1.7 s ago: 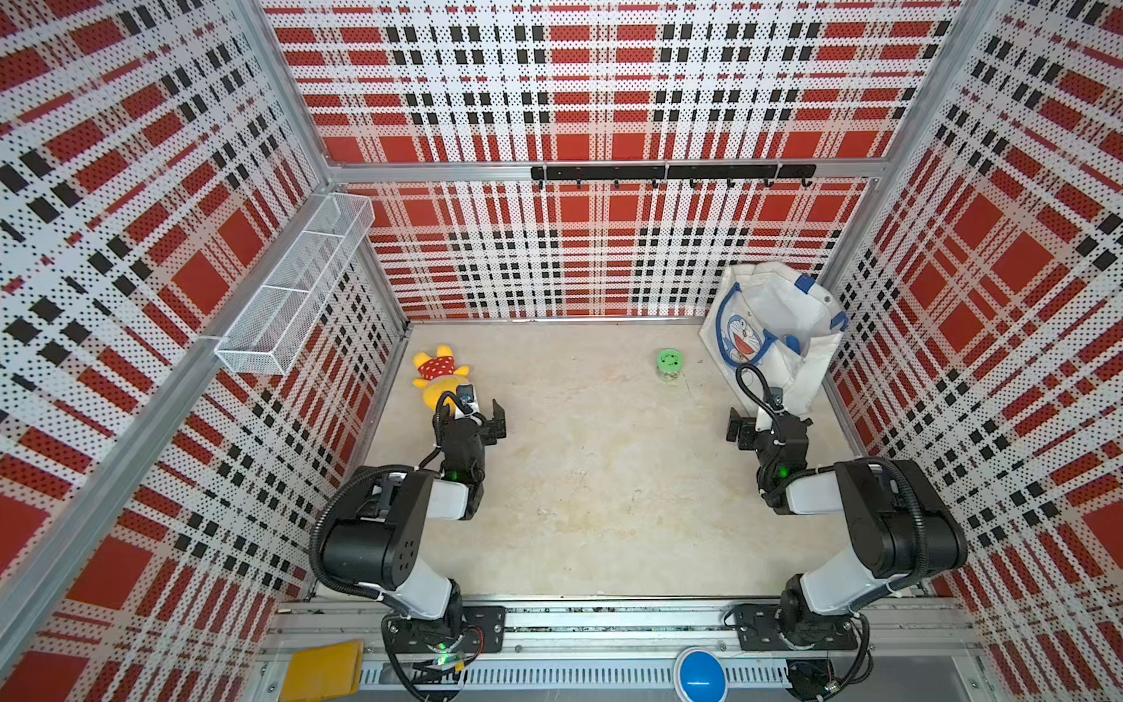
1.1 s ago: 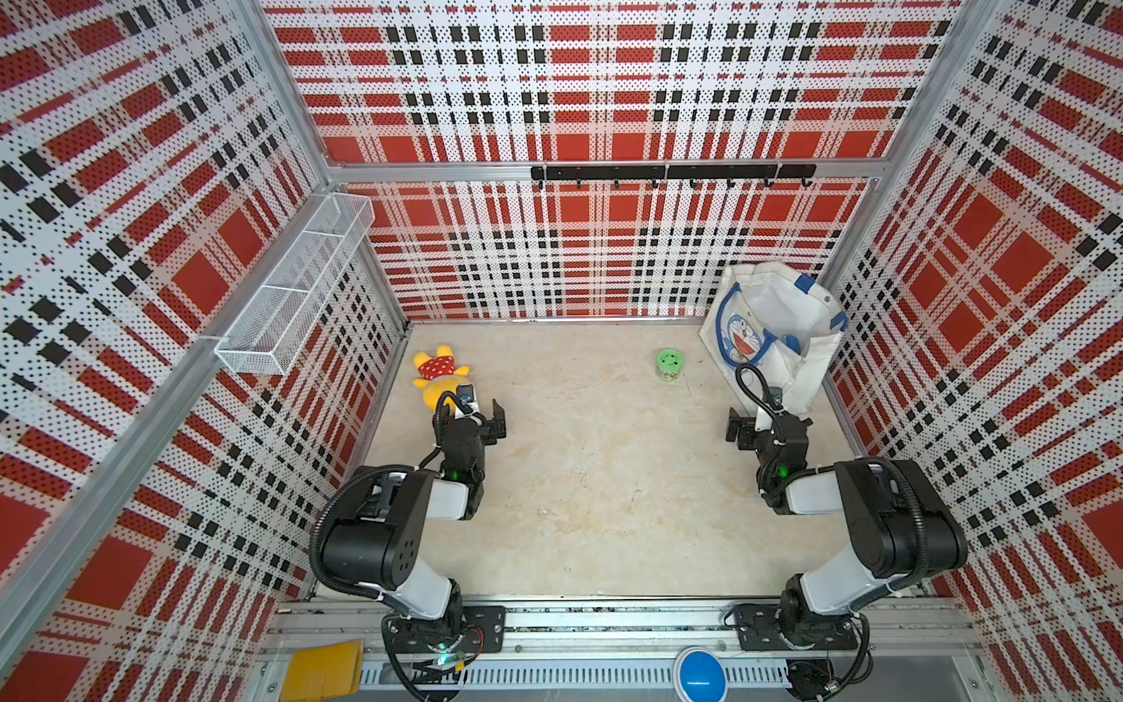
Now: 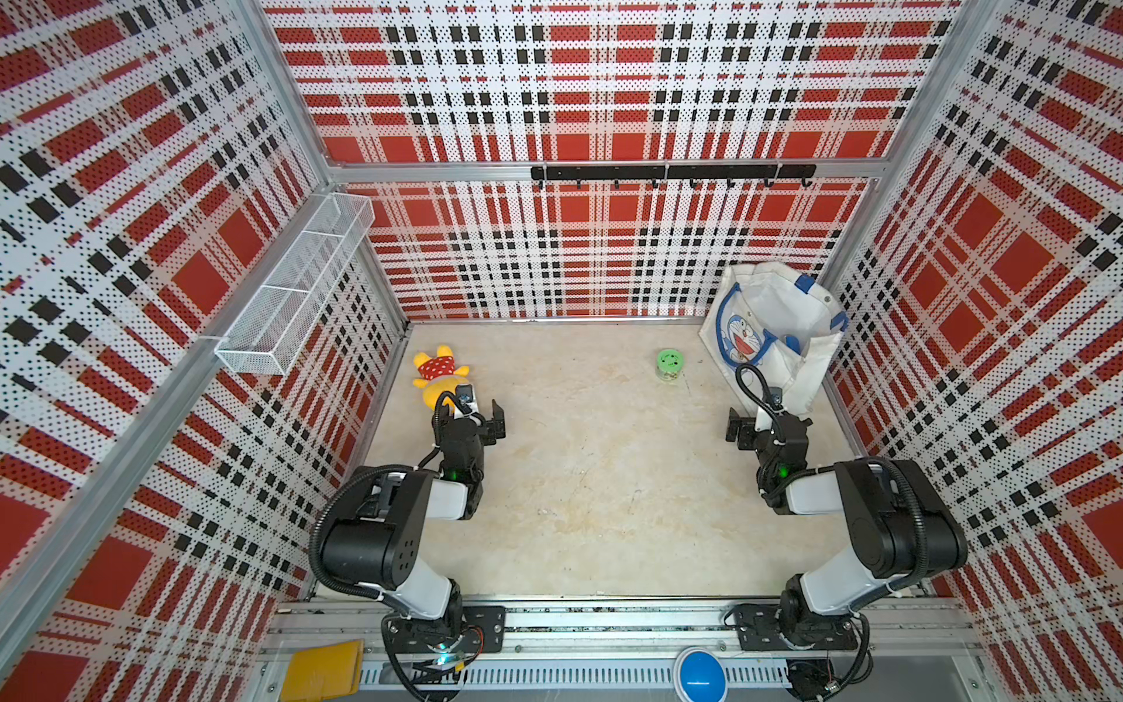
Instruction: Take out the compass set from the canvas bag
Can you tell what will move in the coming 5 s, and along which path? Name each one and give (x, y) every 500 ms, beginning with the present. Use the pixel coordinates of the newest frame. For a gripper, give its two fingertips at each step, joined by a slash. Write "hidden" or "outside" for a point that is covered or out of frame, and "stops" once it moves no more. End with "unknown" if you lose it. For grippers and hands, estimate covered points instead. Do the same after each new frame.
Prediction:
white canvas bag: (772, 335) (772, 335) (772, 335) (772, 336) (771, 338) (770, 339) (769, 346) (773, 375) (756, 426) (741, 455) (735, 451)
robot's left gripper: (447, 406)/(491, 403) (430, 391)/(476, 379) (459, 361)/(494, 338) (514, 324)/(549, 302) (512, 330)/(543, 307) (568, 360)/(618, 364) (555, 345)/(609, 348) (547, 356)/(601, 357) (528, 365)/(576, 361) (533, 376)/(571, 370) (627, 413)/(669, 415)
robot's right gripper: (731, 410)/(773, 410) (762, 377)/(808, 388) (751, 371)/(785, 393) (732, 320)/(774, 336) (748, 308)/(779, 315) (752, 331)/(771, 334) (764, 340)/(765, 340) (774, 365)/(775, 365) (746, 397)/(747, 397) (679, 422)/(701, 424) (775, 388)/(815, 404)

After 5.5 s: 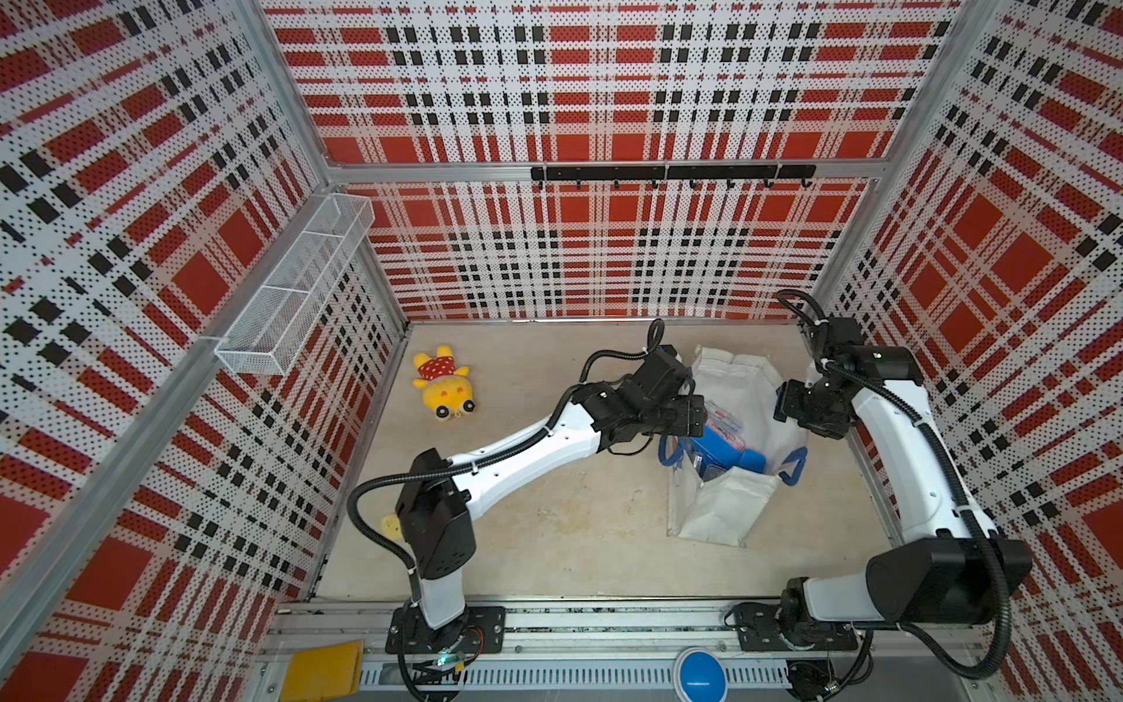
white canvas bag: (730, 448) (722, 446) (659, 440) (583, 429) (574, 423) (574, 423) (574, 423) (574, 423) (574, 423) (585, 420) (597, 418)
blue compass set case: (728, 446) (721, 448) (659, 442) (583, 431) (577, 424) (577, 421) (577, 421) (577, 421) (579, 421) (586, 420) (593, 418)
blue compass set case: (718, 441) (713, 440) (653, 433) (578, 422) (572, 417) (572, 414) (572, 414) (572, 414) (574, 414) (579, 413) (584, 412)
robot's left gripper: (666, 413)/(706, 415) (685, 415)/(688, 415) (636, 416)/(638, 417) (543, 391)/(546, 390) (520, 393)/(554, 386) (475, 371)/(523, 360) (441, 361)/(487, 340) (495, 404)/(530, 393) (525, 415)/(549, 411) (549, 390)/(551, 390) (572, 381)/(575, 381)
robot's right gripper: (778, 417)/(811, 428) (766, 418)/(767, 419) (692, 427)/(693, 427) (604, 400)/(604, 400) (591, 387)/(626, 397) (634, 356)/(676, 369) (666, 352)/(696, 368) (617, 376)/(641, 384) (604, 391)/(619, 395) (607, 382)/(647, 396) (644, 363)/(682, 383)

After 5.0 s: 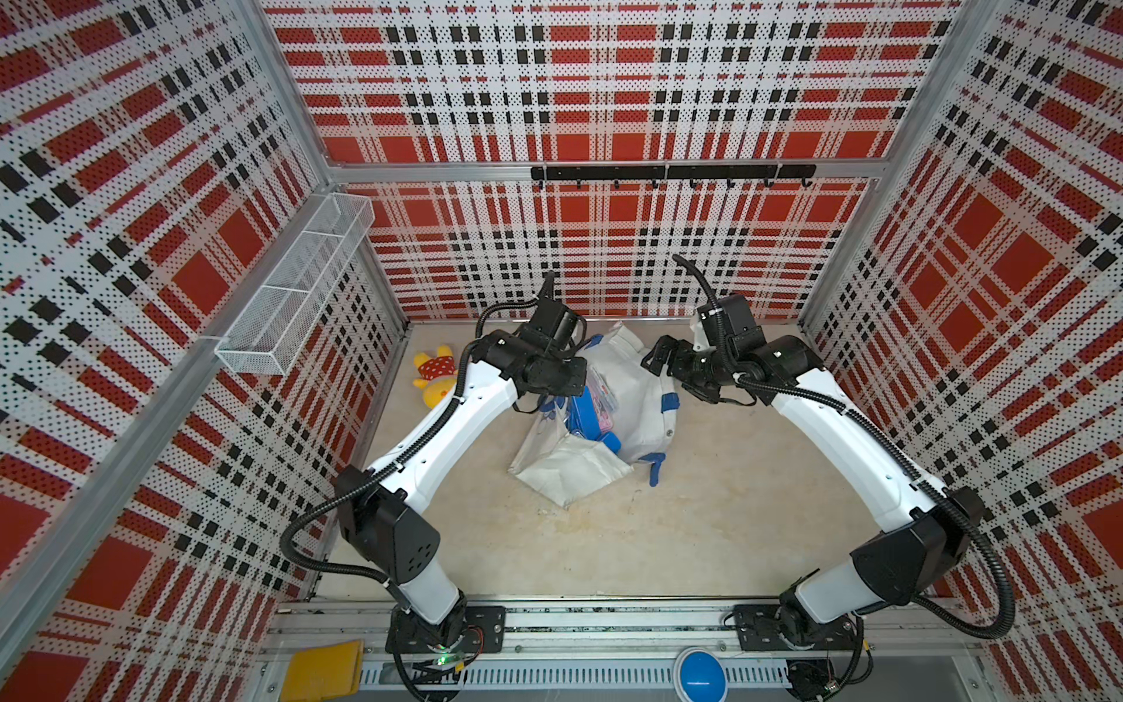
white canvas bag: (597, 418) (602, 421) (598, 430) (605, 434) (613, 439) (608, 438) (602, 433) stops
blue compass set case: (593, 418) (598, 426) (603, 432) (608, 433) (616, 440) (613, 441) stops
blue compass set case: (584, 412) (590, 419) (596, 425) (602, 423) (604, 429) (599, 429) stops
robot's left gripper: (572, 381)/(574, 381) (587, 388)/(589, 389) (595, 401)/(597, 401) (602, 384)/(605, 384) (607, 388)/(609, 388) (602, 391)/(604, 391) (590, 390)/(592, 390) stops
robot's right gripper: (644, 363)/(682, 383) (663, 377)/(693, 397) (621, 438)/(630, 443) (591, 471)/(596, 473) (611, 452)/(634, 460) (611, 446)/(637, 456) (600, 421)/(623, 433) (607, 425)/(627, 434) (593, 416)/(619, 428) (590, 412)/(607, 420) (596, 403)/(613, 410)

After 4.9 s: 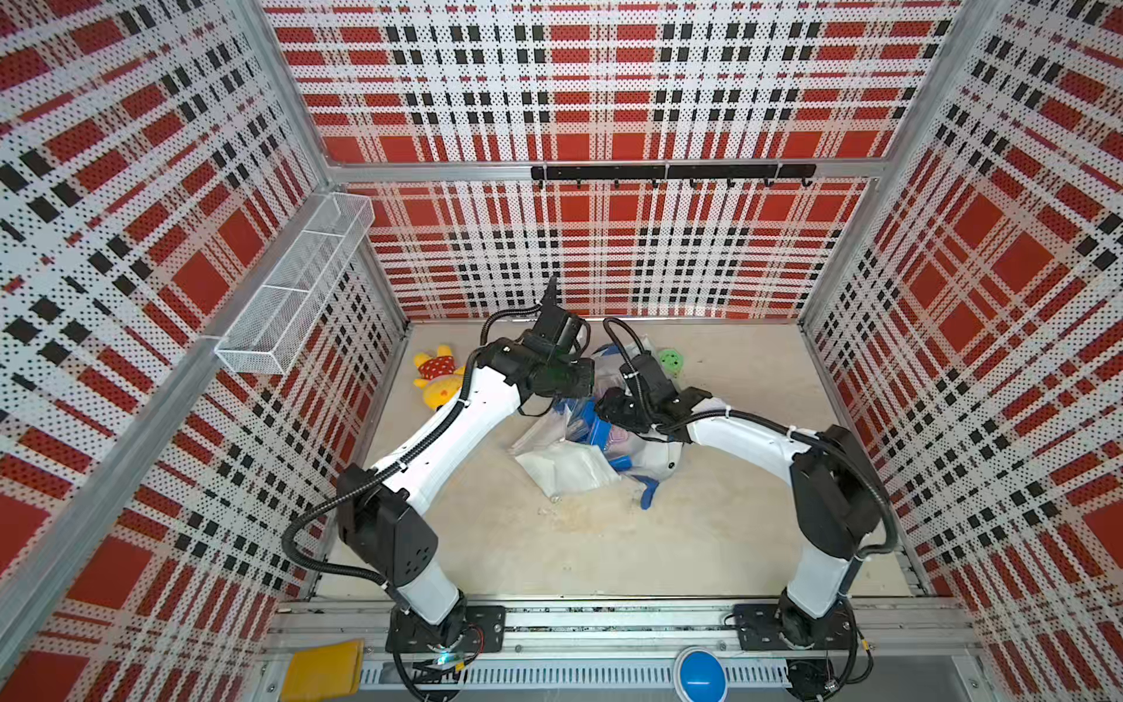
blue compass set case: (609, 433) (609, 433) (609, 433) (609, 433) (608, 434) (607, 435) (607, 436) (607, 437) (622, 427) (656, 415) (720, 403)
robot's right gripper: (594, 409)/(612, 415) (616, 393)/(629, 397) (629, 398)/(644, 400) (597, 429)/(624, 435) (591, 430)/(615, 436) (601, 425)/(613, 429) (607, 406)/(623, 410) (593, 434)/(611, 438) (597, 428)/(603, 429) (636, 409)/(641, 411) (718, 388)/(724, 390)

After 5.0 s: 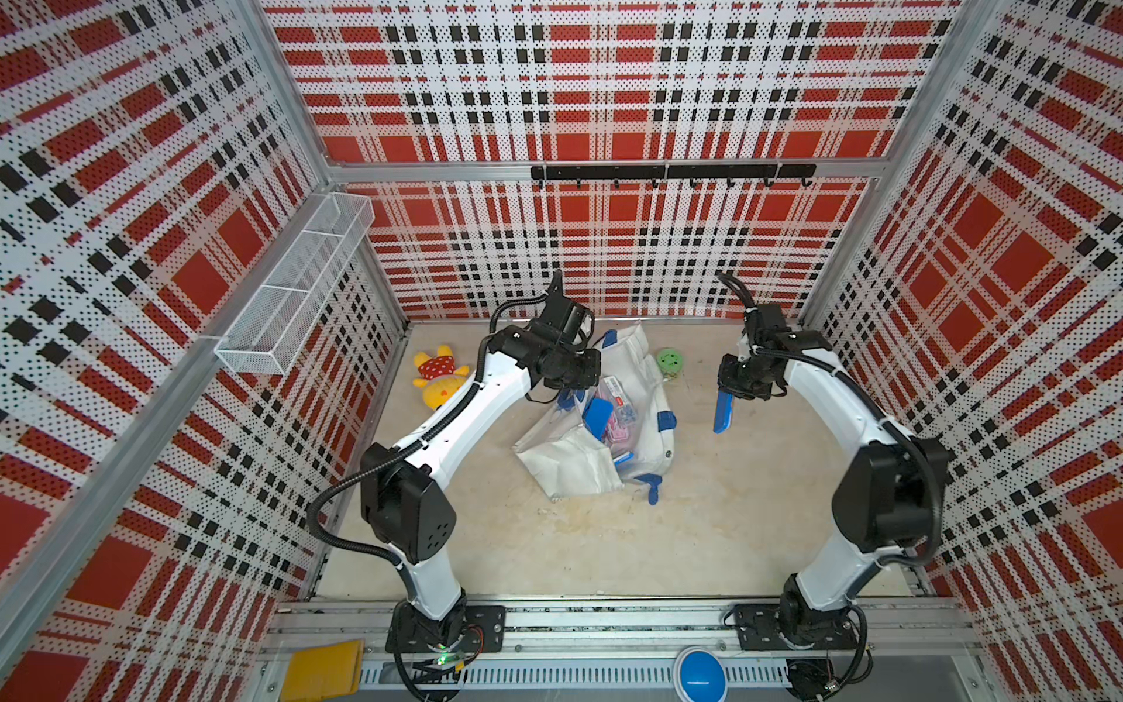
blue compass set case: (725, 402) (742, 409) (755, 411) (755, 412) hidden hidden hidden (755, 412) stops
blue compass set case: (598, 419) (598, 419) (598, 419) (600, 420) (604, 422) (608, 424) (613, 426) (618, 428) (617, 428) (616, 424) (630, 420)
robot's left gripper: (594, 377)/(596, 377) (595, 378)/(596, 378) (593, 379)/(595, 379) (593, 379)/(595, 379) (599, 379)/(601, 379) (615, 383)/(617, 383) (625, 382)/(627, 383) (628, 385)/(630, 385) (626, 385)/(628, 386) (619, 380)/(621, 380) (615, 377)/(617, 378)
robot's right gripper: (719, 389)/(725, 391) (743, 395)/(749, 394) (753, 399)/(763, 396) (733, 388)/(760, 389) (665, 382)/(684, 386) (614, 417)/(637, 426) (610, 424)/(635, 443) (608, 419)/(629, 442) (607, 414)/(614, 423) (611, 414)/(615, 418) (620, 411)/(625, 414)

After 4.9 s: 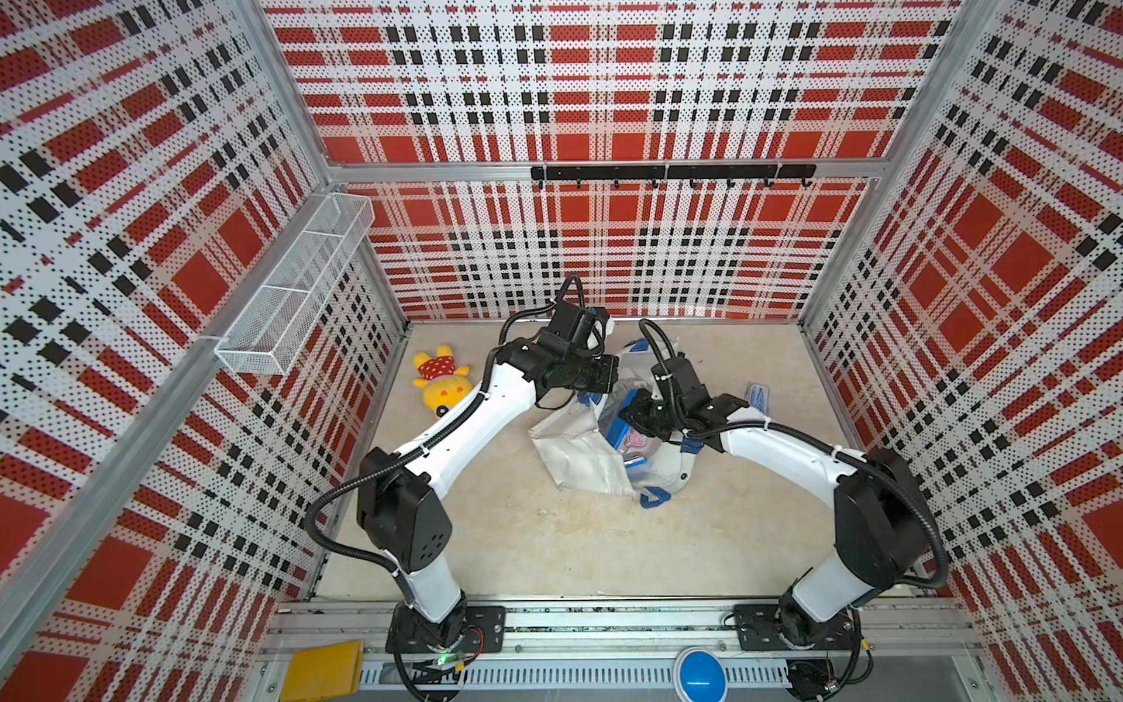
blue compass set case: (623, 421) (670, 410) (737, 398) (755, 416) (767, 416) (778, 416) stops
robot's right gripper: (619, 415)/(623, 419) (667, 393)/(673, 395) (735, 382)/(741, 385) (754, 400)/(761, 401) (796, 402)/(803, 402) (793, 406)/(800, 406) (776, 404)/(793, 405) (773, 372)/(797, 380) (677, 388)/(696, 393) (636, 428)/(650, 429) (625, 418)/(653, 423)

